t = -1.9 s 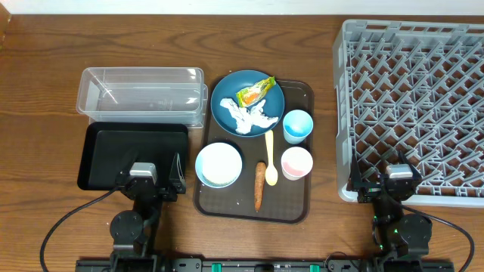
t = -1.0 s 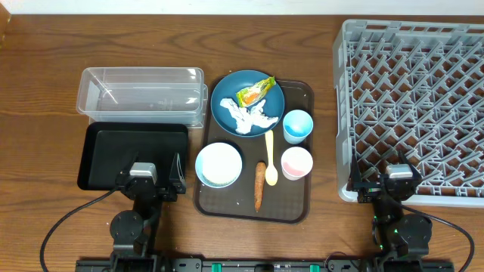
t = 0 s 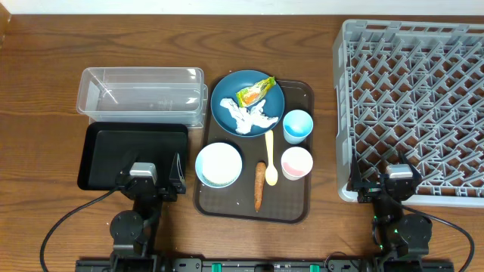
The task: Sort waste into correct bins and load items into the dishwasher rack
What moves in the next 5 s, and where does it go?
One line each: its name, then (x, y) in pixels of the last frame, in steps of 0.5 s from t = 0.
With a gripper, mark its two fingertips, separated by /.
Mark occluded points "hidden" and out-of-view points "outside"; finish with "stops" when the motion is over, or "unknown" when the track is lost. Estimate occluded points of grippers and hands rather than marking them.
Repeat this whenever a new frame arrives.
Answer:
yellow-green snack wrapper: (255, 91) (255, 91) (255, 91) (255, 91) (255, 91) (255, 91) (256, 91) (258, 91) (256, 92) (244, 102) (244, 102)
robot's left gripper: (141, 153)/(178, 155) (141, 153)/(178, 154) (140, 124)/(178, 125) (152, 120)/(188, 119) (185, 85)/(218, 90) (232, 97)/(261, 107) (231, 115)/(256, 123) (240, 120)/(244, 122) (234, 104)/(235, 104) (169, 80)/(175, 80) (190, 76)/(210, 78)
robot's right gripper: (354, 155)/(397, 152) (364, 150)/(407, 152) (374, 118)/(420, 121) (364, 104)/(408, 105) stops

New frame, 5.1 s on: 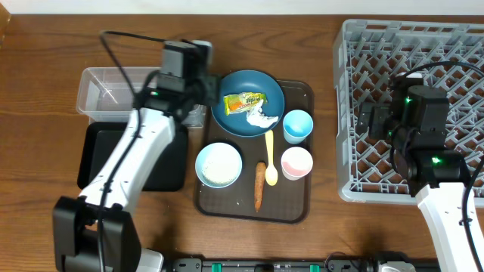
small crumpled white napkin: (262, 116) (262, 116) (262, 116) (201, 84) (187, 97) hidden (186, 102) stops
robot's left gripper: (204, 79)/(223, 82) (248, 108)/(267, 116) (257, 118)/(258, 119) (196, 75)/(198, 75) (164, 83)/(182, 83) (215, 76)/(237, 84) (249, 100)/(264, 115) (252, 100)/(266, 116) (249, 98)/(268, 119) (251, 97)/(267, 115) (253, 101)/(256, 103)

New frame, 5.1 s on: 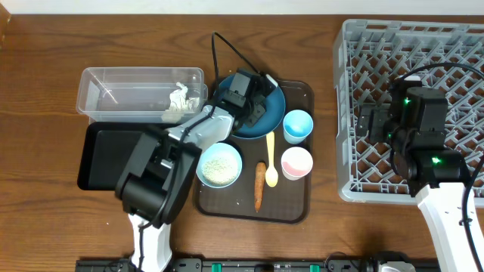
light blue cup: (297, 126) (297, 126) (297, 126) (297, 126) (297, 126) (294, 125) (290, 123) (277, 98) (267, 68) (287, 87) (301, 97)
robot's left gripper: (254, 99)/(255, 100) (223, 76)/(224, 77) (150, 77)/(153, 77) (158, 71)/(176, 71) (246, 86)/(262, 91) (279, 114)/(294, 122) (286, 123)/(287, 124) (262, 88)/(263, 88) (254, 66)/(255, 66) (277, 86)/(277, 86) (289, 93)/(290, 93)
robot's right gripper: (362, 109)/(405, 110) (362, 109)/(405, 110) (362, 109)/(405, 110) (362, 109)/(405, 110) (362, 109)/(405, 110) (362, 109)/(405, 110) (362, 109)/(405, 110) (363, 104)/(406, 106) (309, 111)/(330, 87) (305, 117)/(316, 84) (299, 117)/(307, 85)

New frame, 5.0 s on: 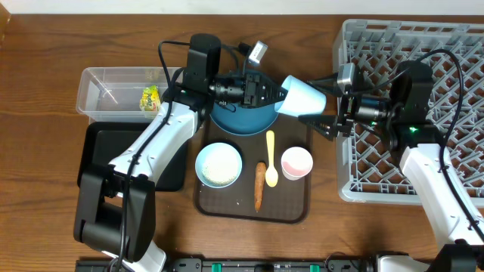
light blue cup: (301, 97) (301, 93) (302, 92) (306, 89) (338, 75) (415, 70) hidden hidden hidden (482, 162) (482, 162)
robot's left gripper: (289, 94)/(290, 94) (291, 90)/(291, 90) (290, 90)/(291, 90) (285, 92)/(289, 92) (238, 96)/(248, 96) (208, 87)/(223, 87) (207, 86)/(221, 87) (207, 87)/(221, 88) (206, 88)/(221, 89) (206, 88)/(221, 89) (215, 91)/(230, 92)
robot's right gripper: (299, 117)/(307, 85) (300, 114)/(307, 87) (301, 110)/(306, 88) (301, 105)/(308, 85) (331, 89)/(348, 85) (426, 81)/(452, 88) outside outside outside outside (449, 88)/outside

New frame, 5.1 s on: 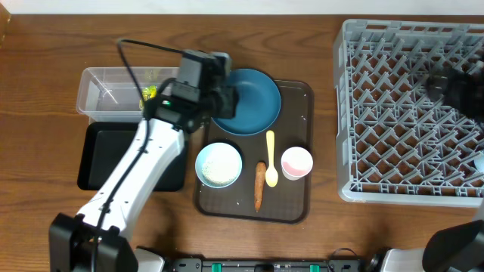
pink cup: (296, 163) (296, 163) (296, 163) (289, 154) (272, 107) (261, 56) (286, 77) (285, 77) (294, 70) (362, 60) (443, 82)
robot's left gripper: (226, 95)/(241, 98) (266, 133)/(279, 140) (279, 155)/(292, 163) (283, 157)/(284, 158) (245, 73)/(246, 73) (249, 59)/(249, 59) (274, 76)/(275, 76) (274, 76)/(274, 76) (262, 88)/(267, 86) (222, 102)/(234, 102) (202, 90)/(216, 92)
robot's right gripper: (423, 82)/(460, 98) (391, 81)/(430, 90) (392, 81)/(430, 90) (392, 81)/(430, 90) (382, 77)/(418, 80) (321, 93)/(336, 64) (292, 100)/(297, 66) (290, 94)/(293, 71) (293, 84)/(303, 69) (359, 74)/(380, 70) (452, 87)/(478, 94)

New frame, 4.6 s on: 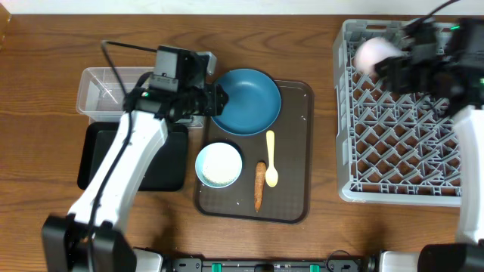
pink cup: (378, 57) (460, 88) (468, 117) (471, 134) (470, 137) (470, 137) (470, 137) (470, 137) (470, 137) (470, 137) hidden
dark blue plate: (244, 102) (244, 102) (244, 102) (244, 102) (244, 102) (244, 102) (244, 102) (245, 102) (248, 103) (293, 66) (390, 20)
robot's left gripper: (214, 95)/(226, 96) (202, 90)/(215, 92) (201, 92)/(215, 93) (201, 92)/(215, 93) (200, 92)/(216, 94) (195, 99)/(210, 100) (166, 109)/(182, 107) (163, 109)/(179, 107) stops
robot's right gripper: (384, 66)/(407, 63) (460, 94)/outside (476, 118)/outside (462, 122)/outside (459, 112)/outside (382, 55)/(417, 59) (289, 78)/(312, 73) (276, 96)/(286, 94) (282, 99)/(282, 99) (308, 77)/(308, 77) outside

